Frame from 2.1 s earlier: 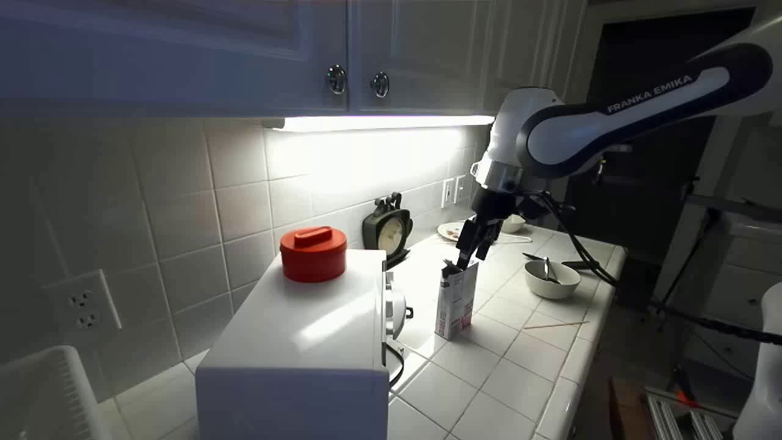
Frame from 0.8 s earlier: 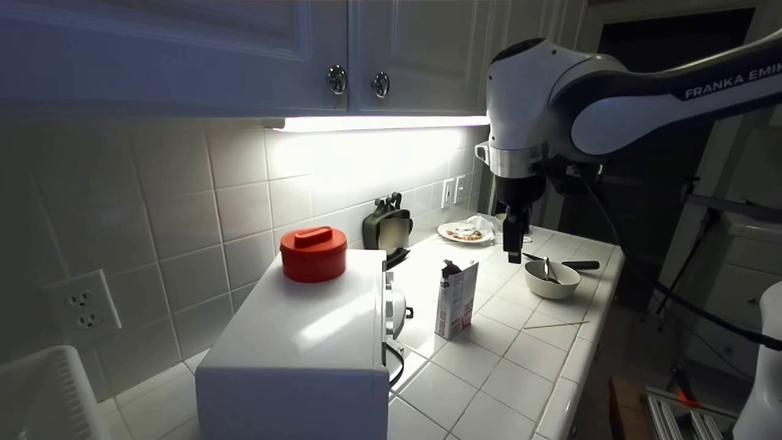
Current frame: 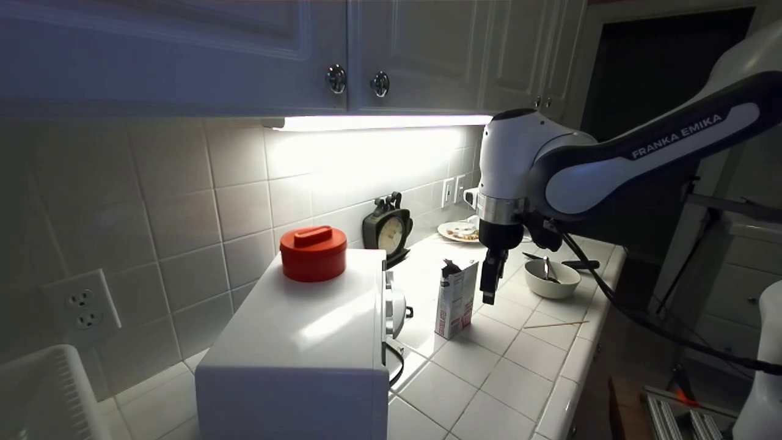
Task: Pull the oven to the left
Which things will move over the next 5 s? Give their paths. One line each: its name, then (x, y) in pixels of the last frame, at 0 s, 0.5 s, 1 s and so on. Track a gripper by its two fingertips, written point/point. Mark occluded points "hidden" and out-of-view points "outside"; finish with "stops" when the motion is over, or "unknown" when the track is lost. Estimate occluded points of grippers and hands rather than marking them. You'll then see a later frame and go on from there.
gripper: (497, 276)/(488, 301) (488, 277)/(476, 300) (468, 286)/(458, 326) (462, 319)/(453, 379) (430, 359)/(401, 425) (407, 434)/outside outside outside outside outside outside

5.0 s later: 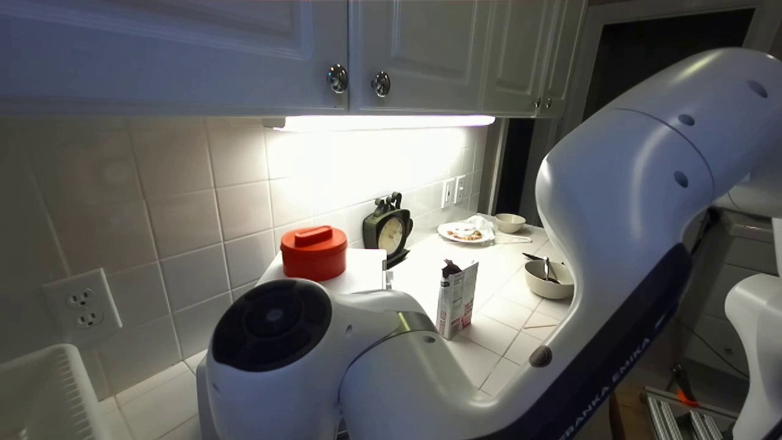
white toaster oven: (303, 357) (303, 357) (303, 357) (304, 358) (306, 360) (310, 363) (315, 367) stops

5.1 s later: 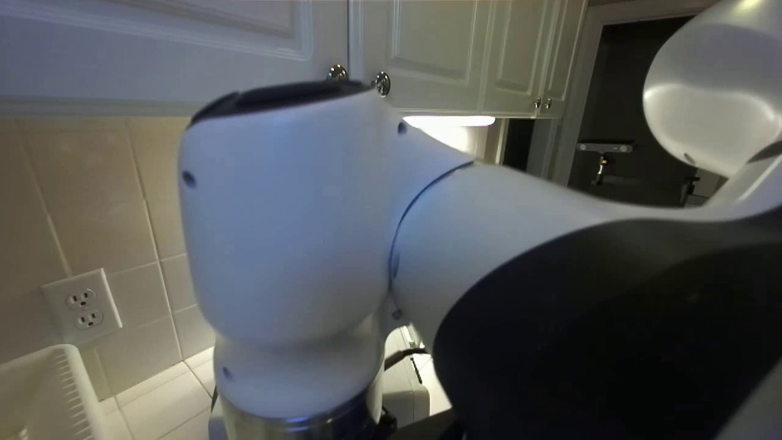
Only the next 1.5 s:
gripper: outside (387, 387)/outside (447, 323)/(443, 404) (478, 313)/(504, 393)

